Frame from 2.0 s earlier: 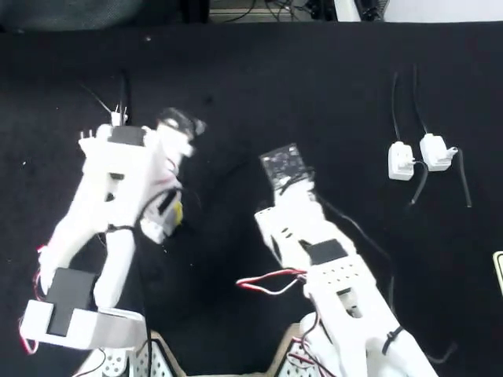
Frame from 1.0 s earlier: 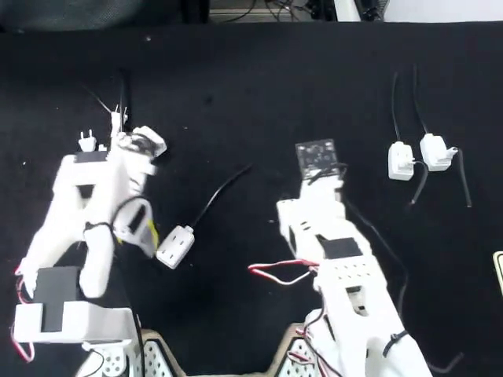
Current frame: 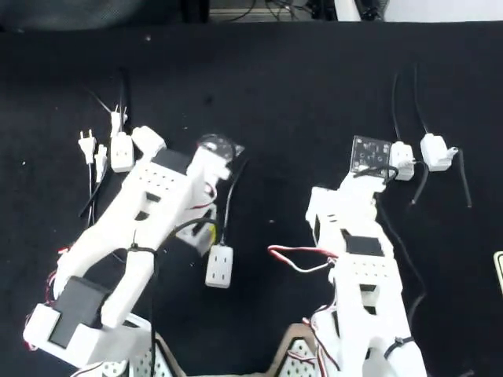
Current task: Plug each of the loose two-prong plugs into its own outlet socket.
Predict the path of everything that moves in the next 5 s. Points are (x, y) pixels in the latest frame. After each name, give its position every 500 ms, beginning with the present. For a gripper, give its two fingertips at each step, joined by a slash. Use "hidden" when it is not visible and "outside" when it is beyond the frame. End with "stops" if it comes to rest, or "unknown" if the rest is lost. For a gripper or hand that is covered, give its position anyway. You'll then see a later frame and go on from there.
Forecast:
white outlet socket with black cord: (219, 265) (219, 265) (203, 270) (186, 275) (175, 277) (188, 266) (204, 247) (215, 228) stops
left gripper: (202, 255)/(213, 246) (233, 234)/(242, 227) (199, 231)/(208, 225) (165, 228)/(174, 222) (143, 232)/(151, 226) (167, 260)/(176, 253) (193, 266)/(203, 257) (194, 239)/(205, 227) (151, 208)/(164, 198) (108, 176)/(126, 168) (80, 150)/(100, 143)

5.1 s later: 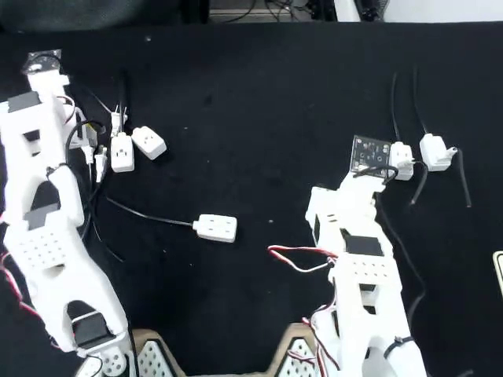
white two-prong plug with black cord: (87, 146) (87, 146) (87, 146) (84, 147) (66, 149) (68, 156) (153, 198) (226, 226) (261, 236) stops
left gripper: (79, 146)/(99, 140) (81, 148)/(102, 140) (82, 146)/(103, 137) (78, 147)/(94, 143) (61, 151)/(77, 146) (65, 157)/(81, 151) (156, 205)/(172, 198) (226, 233)/(242, 224) (229, 231)/(248, 209) (179, 220)/(196, 201) (171, 222)/(183, 206)
right gripper: (331, 218)/(346, 220) (331, 218)/(346, 220) (331, 218)/(346, 220) (331, 218)/(346, 220) (331, 218)/(346, 220) (331, 218)/(345, 220) (329, 218)/(344, 220) (327, 218)/(342, 220) (313, 219)/(330, 219) (268, 232)/(289, 228) (262, 239)/(283, 233)

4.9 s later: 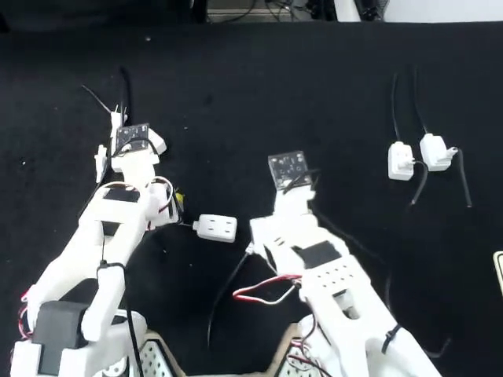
white two-prong plug with black cord: (259, 236) (259, 236) hidden hidden (253, 236) (253, 240) hidden hidden hidden (283, 247) (277, 247)
right gripper: (262, 239)/(283, 233) (262, 240)/(283, 234) (247, 242)/(267, 235) (249, 239)/(267, 234) (247, 239)/(262, 235) (259, 232)/(273, 226) (311, 204)/(320, 192) (297, 235)/(302, 221) (281, 260)/(289, 247) (279, 254)/(290, 242) (273, 253)/(283, 241)

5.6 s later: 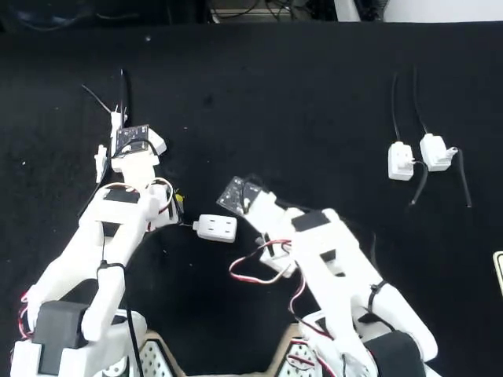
left gripper: (171, 222)/(183, 206) (171, 222)/(183, 206) (170, 224)/(182, 208) (162, 225)/(174, 202) (161, 221)/(181, 207) (163, 219)/(189, 208) (163, 218)/(193, 206) (163, 218)/(195, 203) (162, 218)/(195, 200) (155, 217)/(183, 198) (149, 216)/(171, 196)
right gripper: (265, 253)/(274, 241) (265, 253)/(274, 241) (263, 250)/(272, 238) (232, 246)/(239, 233) (220, 243)/(227, 229) (217, 239)/(225, 226) (217, 238)/(226, 225) (218, 238)/(228, 225) stops

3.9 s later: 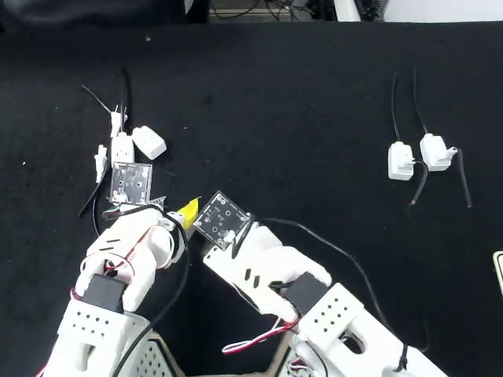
left gripper: (163, 218)/(197, 200) (157, 217)/(185, 198) (150, 217)/(174, 197) (151, 219)/(170, 200) (163, 228)/(178, 212) (168, 230)/(181, 215) (168, 228)/(182, 211) (167, 226)/(183, 208) (167, 225)/(183, 206) (167, 225)/(183, 205) (171, 227)/(186, 209)

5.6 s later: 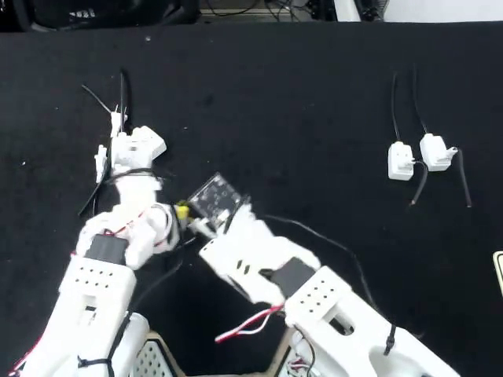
left gripper: (168, 226)/(185, 208) (158, 224)/(176, 204) (154, 223)/(172, 203) stops
right gripper: (218, 231)/(229, 220) (231, 221)/(242, 210) (234, 212)/(245, 201) (230, 203)/(242, 193) (231, 200)/(244, 191) (231, 201)/(244, 192) (232, 205)/(245, 195) stops

